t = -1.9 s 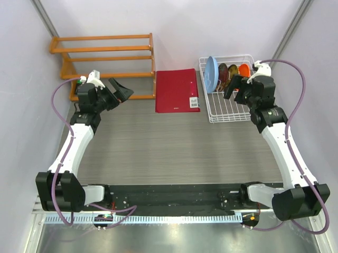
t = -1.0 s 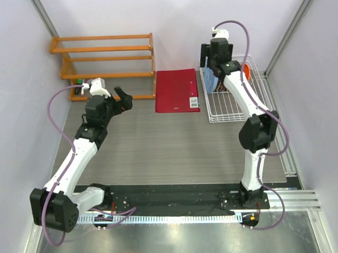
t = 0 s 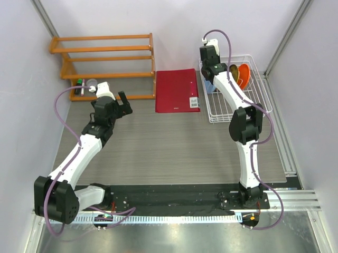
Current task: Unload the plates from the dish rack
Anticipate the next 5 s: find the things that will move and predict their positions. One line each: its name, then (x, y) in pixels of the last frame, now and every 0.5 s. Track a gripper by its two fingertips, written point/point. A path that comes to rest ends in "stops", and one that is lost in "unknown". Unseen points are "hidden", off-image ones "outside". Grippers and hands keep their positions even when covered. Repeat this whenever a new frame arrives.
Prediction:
light blue plate: (210, 74) (210, 74) hidden (206, 70) (195, 76) (168, 114) (158, 116) (152, 121) (137, 128) (129, 133) (126, 139)
robot's left gripper: (111, 108)/(128, 103) (110, 109)/(128, 104) (111, 110)/(129, 105) (113, 113)/(130, 108) (123, 108)/(139, 103) (132, 119)/(144, 115) (137, 115)/(140, 114) (137, 119)/(137, 119) (119, 129)/(119, 128) (111, 138)/(111, 138) (105, 143)/(115, 136)
robot's right gripper: (214, 69)/(217, 69) (216, 73)/(218, 73) (216, 71)/(217, 71) (218, 62)/(219, 62) (211, 82)/(212, 82) (185, 113)/(186, 113) (175, 116)/(176, 116) (170, 116)/(177, 117) (182, 113)/(193, 114) (191, 112)/(204, 113) (202, 109)/(218, 111)

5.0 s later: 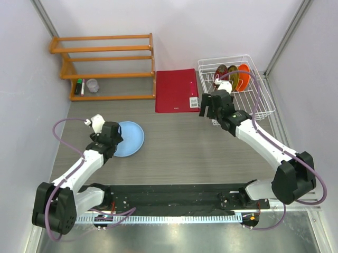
red floral plate: (221, 78) (221, 78) (221, 78) (221, 78) (221, 77) (219, 75) hidden (188, 108) (170, 117) (167, 117) (163, 121)
robot's left gripper: (105, 143)/(115, 136) (113, 130)/(129, 122) (132, 117)/(147, 114) (135, 117)/(149, 115) (136, 119)/(150, 116) (135, 119)/(149, 115) (133, 118)/(147, 115) (139, 118)/(151, 114) (147, 121)/(157, 117) (156, 118)/(157, 118) (152, 118)/(152, 118)
robot's right gripper: (203, 109)/(219, 110) (212, 92)/(231, 95) (219, 73)/(236, 74) (222, 74)/(233, 74) (226, 75)/(227, 75) (227, 74)/(228, 74) (233, 68)/(234, 68) (198, 105)/(199, 105) (180, 115)/(181, 115) (175, 117)/(176, 117) (171, 120)/(176, 121)

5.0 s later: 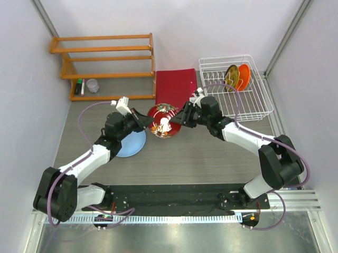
red floral plate: (164, 121) (134, 128) (125, 135) (128, 139) stops
yellow patterned plate: (231, 78) (231, 78) (231, 78) (231, 78) (231, 78) (231, 78) (231, 78) (231, 78) hidden (223, 67) (183, 108)
robot's left gripper: (152, 118)/(152, 118) (123, 127)/(124, 127) (116, 135)/(117, 135) (111, 141)/(119, 136) (124, 131)/(139, 125) (143, 124)/(157, 122) (146, 126)/(159, 124) (146, 126)/(159, 124) (141, 127)/(156, 125) (138, 122)/(152, 120) (137, 123)/(150, 121)
robot's right gripper: (171, 120)/(176, 121) (177, 113)/(185, 115) (182, 114)/(190, 116) (197, 101)/(206, 103) (224, 75)/(236, 78) (233, 72)/(244, 74) (233, 76)/(240, 76) (237, 76)/(238, 76) (241, 68)/(241, 68) (233, 68)/(233, 68) (194, 108)/(195, 108)

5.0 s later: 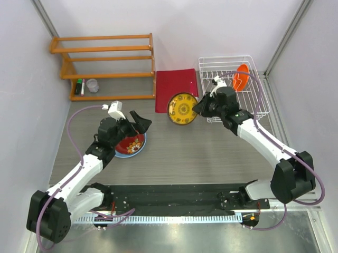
yellow patterned plate: (183, 109) (168, 115) (165, 119) (159, 122) (143, 127) (130, 134) (129, 137) stops
robot's left gripper: (137, 123)/(150, 121) (143, 124)/(154, 120) (153, 121)/(156, 120) (153, 122)/(153, 122) (131, 126)/(131, 126) (120, 136)/(121, 136) (118, 143)/(123, 140) (117, 147)/(127, 139) (120, 137)/(135, 128) (133, 129)/(148, 124) (136, 128)/(150, 123)
robot's right gripper: (194, 108)/(195, 108) (180, 116)/(180, 116) (175, 121)/(175, 121) (171, 122)/(175, 123) (175, 117)/(182, 119) (184, 116)/(191, 117) (211, 93)/(221, 95) (229, 83)/(240, 86) (240, 71)/(251, 74) (244, 71)/(252, 73) (246, 75)/(248, 75)

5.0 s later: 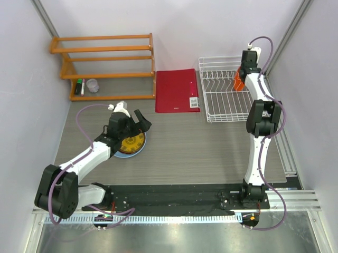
orange plate: (241, 77) (241, 77) hidden (211, 90) (177, 119) (168, 121) (160, 122) (145, 124) (133, 131) (129, 137) (130, 139)
robot's left gripper: (136, 128)/(150, 123) (136, 128)/(150, 122) (134, 127)/(149, 122) (139, 125)/(152, 121) (149, 128)/(158, 123) (154, 126)/(159, 123) (156, 123)/(156, 123) (130, 124)/(130, 124) (121, 138)/(122, 137) (117, 144)/(125, 138) (112, 141)/(127, 131)
robot's right gripper: (246, 75)/(248, 76) (246, 75)/(246, 75) (254, 64)/(255, 64) (212, 102)/(213, 102) (185, 117)/(186, 117) (176, 120)/(176, 120) (172, 121)/(174, 122) (176, 119)/(182, 121) (178, 121)/(185, 122) (179, 122)/(187, 123) (189, 121)/(201, 121)

